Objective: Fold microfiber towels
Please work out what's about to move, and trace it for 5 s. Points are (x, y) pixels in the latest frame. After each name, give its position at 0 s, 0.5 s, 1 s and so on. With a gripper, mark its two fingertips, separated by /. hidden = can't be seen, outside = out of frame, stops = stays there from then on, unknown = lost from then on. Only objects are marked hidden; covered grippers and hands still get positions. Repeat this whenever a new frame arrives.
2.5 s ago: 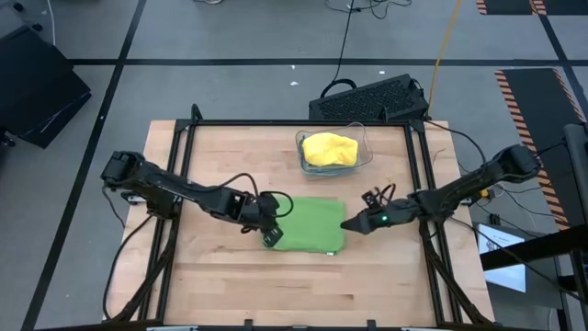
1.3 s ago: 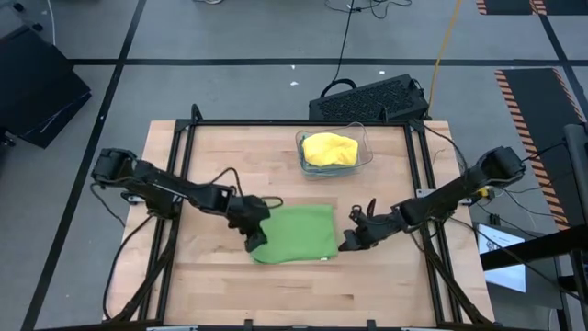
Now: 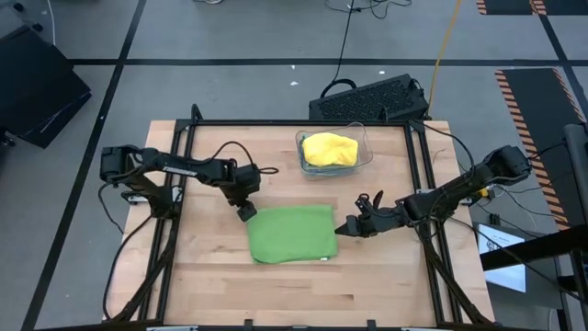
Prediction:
robot's left gripper: (245, 208)/(250, 216) (251, 218)/(251, 220) (254, 223)/(254, 223) (261, 221)/(261, 221) (262, 227)/(262, 228) (263, 227)/(263, 228) (250, 231)/(254, 236) (243, 264)/(256, 265) (249, 261)/(261, 259) (260, 263)/(264, 262) (260, 269)/(260, 269)
robot's right gripper: (334, 232)/(341, 233) (327, 223)/(332, 224) (306, 203)/(309, 196) (287, 219)/(283, 207) (269, 226)/(265, 216) (268, 228)/(266, 224) (267, 222)/(267, 221) (268, 223)/(268, 223) (269, 223)/(269, 223) (269, 223)/(269, 223) (276, 219)/(276, 219)

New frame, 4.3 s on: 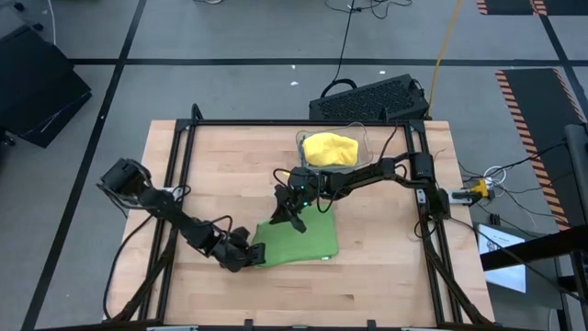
green microfiber towel: (295, 236) (293, 238) (277, 253) (280, 248) (289, 236) (292, 233) stops
clear plastic container: (334, 151) (334, 151) (334, 151) (334, 151) (334, 151) (334, 151) (333, 151) (333, 151) (310, 133) stops
yellow microfiber towel: (330, 150) (330, 150) (330, 150) (330, 150) (330, 150) (330, 150) (330, 150) (330, 150) (313, 132) stops
robot's left gripper: (257, 263)/(265, 262) (262, 266)/(262, 266) (252, 276)/(252, 276) (235, 257)/(235, 257) (249, 220)/(250, 221) (261, 219)/(261, 219) (268, 226)/(268, 227) (266, 229)/(267, 230) stops
robot's right gripper: (269, 223)/(269, 223) (271, 219)/(271, 219) (279, 233)/(279, 233) (280, 227)/(280, 227) (288, 193)/(288, 193) (297, 209)/(299, 206) (293, 192)/(296, 182) (280, 191)/(281, 181) (285, 190)/(285, 178) (277, 181)/(278, 169) (313, 162)/(310, 150)

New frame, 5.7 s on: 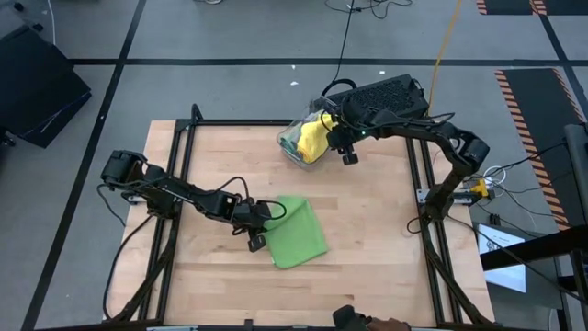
green microfiber towel: (293, 231) (293, 231) (293, 231) (292, 232) (289, 237) (288, 237) (293, 251) (295, 257) stops
clear plastic container: (313, 132) (323, 138) (333, 150) stops
yellow microfiber towel: (316, 137) (322, 143) (329, 156) (331, 160) stops
robot's left gripper: (266, 230)/(266, 231) (267, 230)/(267, 231) (267, 228)/(267, 229) (265, 231)/(265, 232) (259, 243)/(259, 244) (260, 238)/(260, 239) (261, 236)/(261, 236) (270, 244)/(270, 245) stops
robot's right gripper: (330, 149)/(328, 142) (332, 154)/(332, 154) (330, 169)/(330, 169) (332, 178)/(332, 173) (326, 205)/(327, 195) (307, 242)/(307, 242) (310, 269)/(310, 269) (306, 256)/(310, 254) (292, 223)/(297, 213) (292, 231)/(296, 219) (288, 230)/(293, 219)

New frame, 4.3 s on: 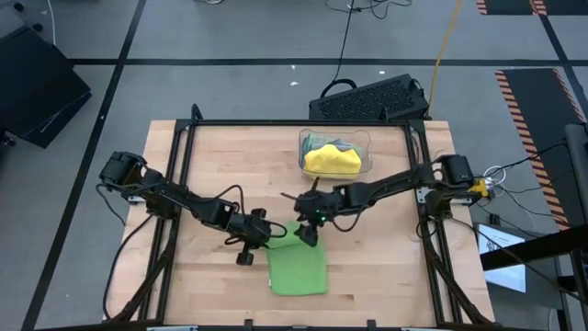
green microfiber towel: (296, 258) (296, 258) (296, 258) (296, 257) (295, 250) (290, 242) (286, 242) (289, 243) (290, 246) stops
robot's left gripper: (268, 247)/(268, 247) (267, 246)/(267, 247) (267, 246)/(267, 246) (265, 239)/(265, 240) (268, 225)/(268, 225) (257, 226)/(256, 227) (259, 226)/(259, 227) (261, 229)/(261, 230) (272, 245)/(272, 246) (269, 256)/(269, 257) (267, 260)/(267, 265)
robot's right gripper: (294, 232)/(298, 220) (288, 228)/(293, 217) (289, 227)/(293, 220) (294, 224)/(294, 224) (294, 211)/(294, 211) (301, 224)/(301, 224) (301, 215)/(301, 215) (307, 226)/(307, 226) (317, 250)/(317, 250) (314, 262)/(314, 262) (317, 270)/(316, 264)

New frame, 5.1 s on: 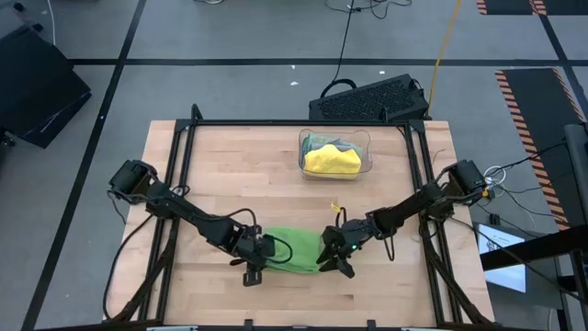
robot's left gripper: (266, 259)/(266, 267) (277, 247)/(278, 255) (275, 264)/(276, 267) (286, 233)/(287, 236) (283, 233)/(284, 236) (277, 221)/(280, 227) (263, 225)/(272, 233) (265, 230)/(272, 239) (267, 237)/(274, 249) (279, 231)/(285, 247) (283, 233)/(289, 251)
robot's right gripper: (319, 271)/(317, 264) (309, 258)/(309, 253) (315, 257)/(315, 256) (306, 236)/(306, 236) (311, 236)/(311, 236) (319, 228)/(320, 226) (338, 238)/(342, 234) (331, 232)/(340, 228) (322, 232)/(331, 232) (316, 220)/(325, 223) (321, 230)/(331, 231)

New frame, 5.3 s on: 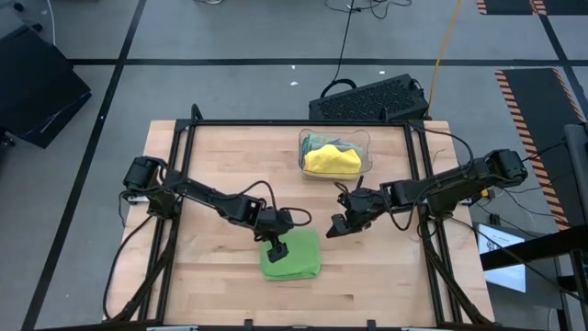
green microfiber towel: (290, 255) (290, 255) (290, 255) (291, 252) (292, 247) (293, 248) (294, 248) (295, 247) (302, 231) (314, 187) (321, 157)
robot's left gripper: (282, 235)/(287, 253) (287, 230)/(289, 248) (284, 235)/(284, 246) (287, 237)/(287, 238) (288, 233)/(288, 233) (289, 232)/(289, 232) (290, 229)/(290, 234) (283, 230)/(282, 242) (290, 231)/(289, 231) (299, 182)/(299, 182) (305, 154)/(305, 155)
robot's right gripper: (326, 236)/(336, 235) (328, 240)/(337, 237) (329, 235)/(339, 231) (327, 223)/(334, 219) (308, 232)/(310, 218) (305, 237)/(305, 226) (305, 237)/(305, 237) (305, 239)/(305, 239) (312, 228)/(312, 228) (323, 182)/(323, 182) (328, 152)/(328, 152)

